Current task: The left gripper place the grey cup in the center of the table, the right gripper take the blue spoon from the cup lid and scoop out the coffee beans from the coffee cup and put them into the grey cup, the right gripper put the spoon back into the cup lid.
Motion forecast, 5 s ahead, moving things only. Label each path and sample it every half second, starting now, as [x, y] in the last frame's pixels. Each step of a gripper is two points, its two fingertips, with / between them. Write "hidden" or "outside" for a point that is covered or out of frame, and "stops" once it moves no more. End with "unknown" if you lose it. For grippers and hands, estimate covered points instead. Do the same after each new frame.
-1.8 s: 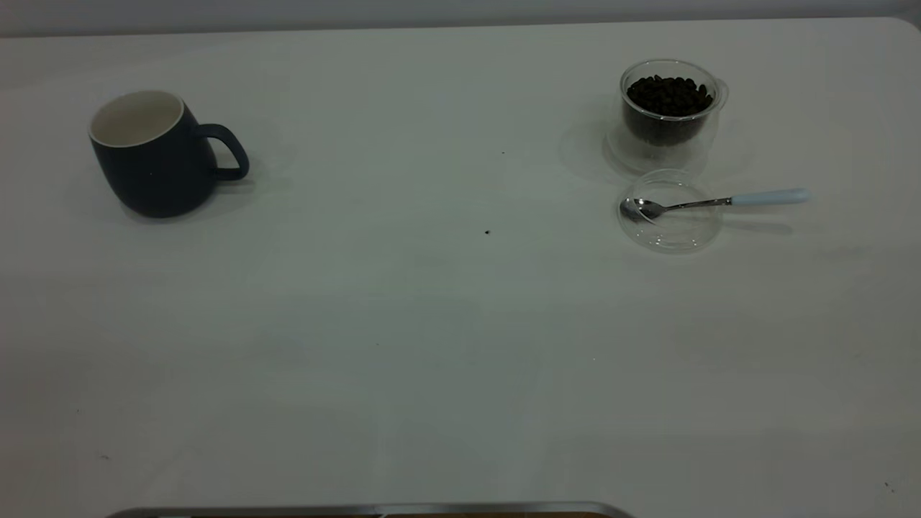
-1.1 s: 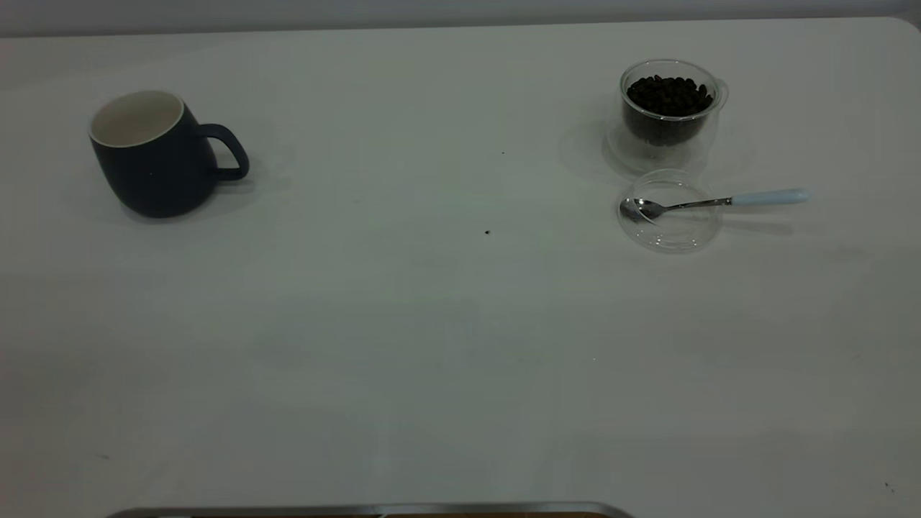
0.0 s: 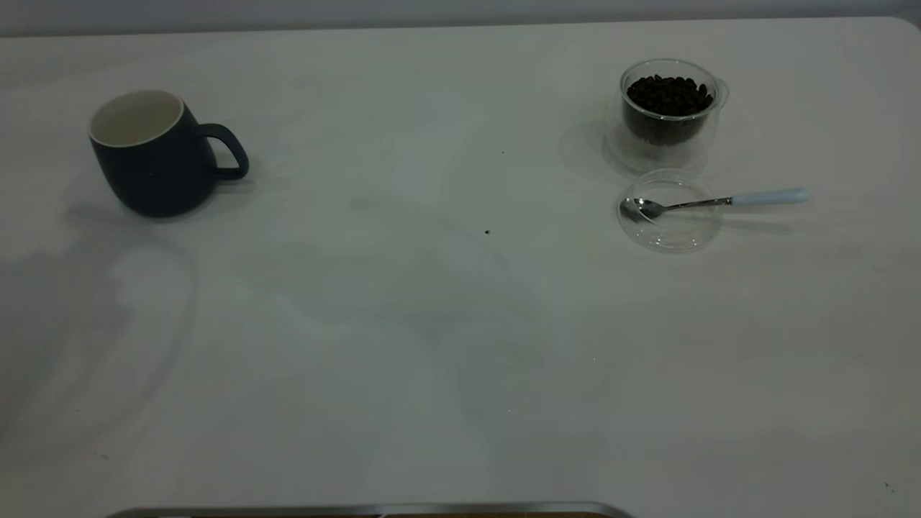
dark grey mug: [161, 152] [161, 152] [161, 152] [247, 145] [332, 138] [379, 140] [415, 145] [443, 148] stops
robot's left gripper: outside outside/[13, 125] [52, 105]/[58, 141] [97, 129]/[96, 166] [253, 126]/[248, 165] [378, 116]/[373, 160] outside outside outside outside outside

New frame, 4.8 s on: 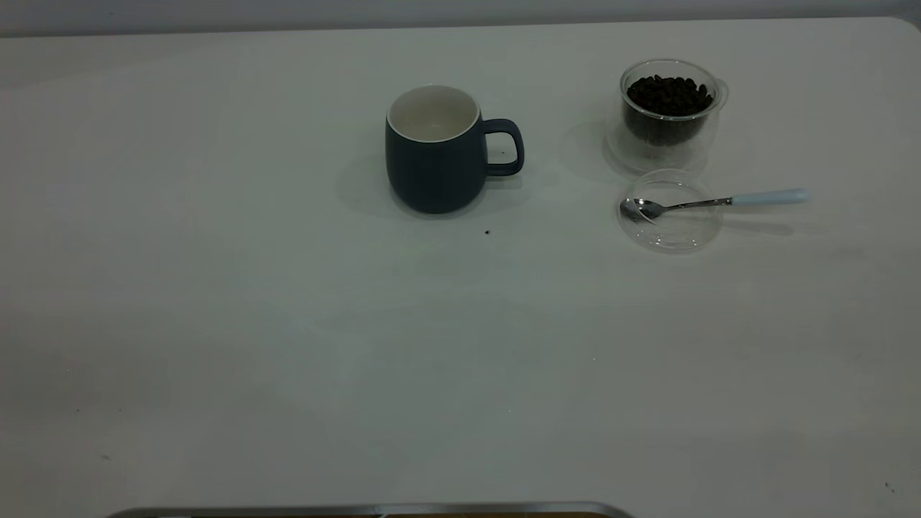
robot's right gripper: outside outside outside outside outside outside outside [843, 60]/outside [809, 121]/[863, 156] [762, 164]/[804, 198] [776, 171]/[818, 202]

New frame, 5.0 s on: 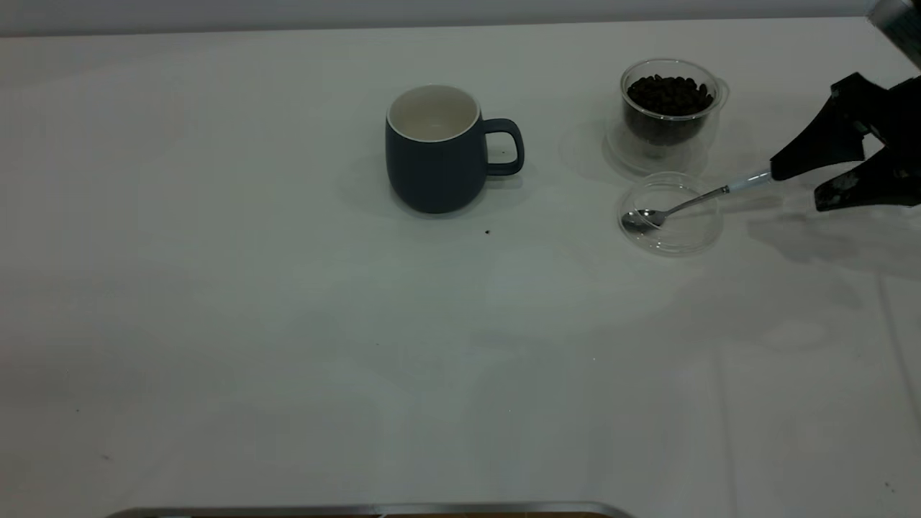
blue-handled spoon: [709, 196] [709, 196] [709, 196] [709, 196] [709, 196] [707, 196] [702, 195] [724, 174] [787, 134] [768, 96] [749, 58]
clear cup lid: [669, 214] [669, 214] [669, 214] [669, 214] [669, 214] [667, 214] [661, 216] [670, 214] [702, 206] stops
robot's right gripper: [776, 171]/[818, 202] [804, 168]/[841, 182] [787, 175]/[816, 190] [771, 180]/[795, 193] [749, 169]/[769, 181] [749, 166]/[770, 182] [753, 169]/[767, 181] [766, 154]/[771, 160] [838, 91]/[846, 96] [839, 21]/[847, 27] outside/[793, 5]

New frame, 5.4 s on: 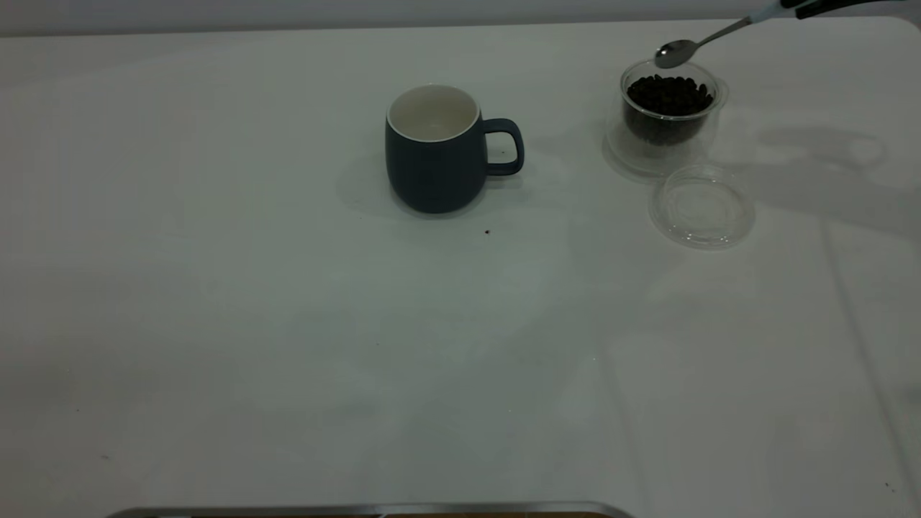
blue-handled spoon: [734, 27] [736, 61] [730, 79] [737, 79] [743, 62] [731, 63] [702, 53] [674, 43] [686, 34] [742, 48] [744, 85]
robot's right gripper: outside/[800, 5] [789, 40]/[797, 45] [780, 51]/[789, 58] [792, 69]/[798, 78] [804, 40]/[809, 50] [787, 52]/[790, 63] [772, 26]/[774, 38] [740, 26]/[742, 38] [738, 21]/[739, 33] [809, 54]/[812, 65] [796, 82]/[801, 91]

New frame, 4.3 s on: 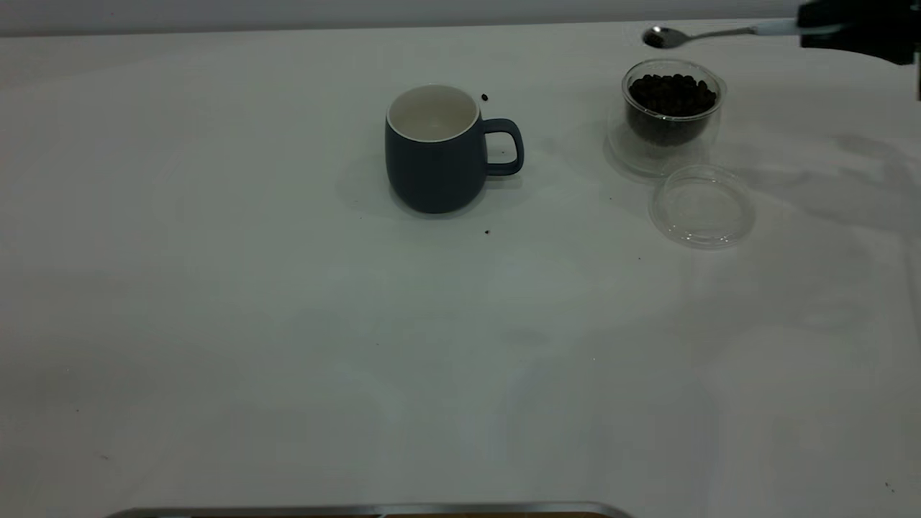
blue-handled spoon: [741, 32] [743, 69] [743, 91] [738, 82] [742, 72] [752, 56] [731, 42] [675, 36] [553, 53] [509, 65] [508, 69]
robot's right gripper: [802, 26]/[803, 37] [802, 78]/[807, 88] [795, 81]/[799, 90] [788, 71]/[792, 81] [800, 61]/[803, 72] [812, 47]/[814, 59] [816, 26]/[817, 38] [734, 26]/[736, 38] [609, 38]/[612, 51] [559, 56]/[564, 66] [560, 57]/[565, 61]

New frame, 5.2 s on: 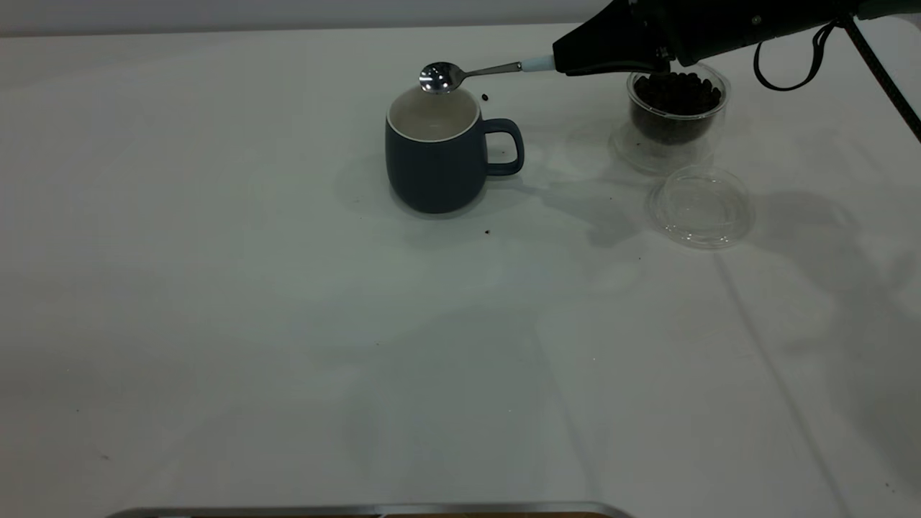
blue-handled spoon: [508, 69] [609, 49] [721, 70] [790, 159] [779, 199] [765, 199] [761, 204] [757, 209] [753, 213] [747, 214] [744, 214]
robot's right gripper: [561, 59]/[566, 62] [599, 4]/[603, 13] [775, 62]/[779, 75] [847, 158]/[852, 171] [827, 195]/[831, 206] [814, 197]/[817, 208] [812, 187]/[816, 201] [799, 206]/[806, 225] [796, 197]/[815, 246] [879, 163]/[919, 211] outside

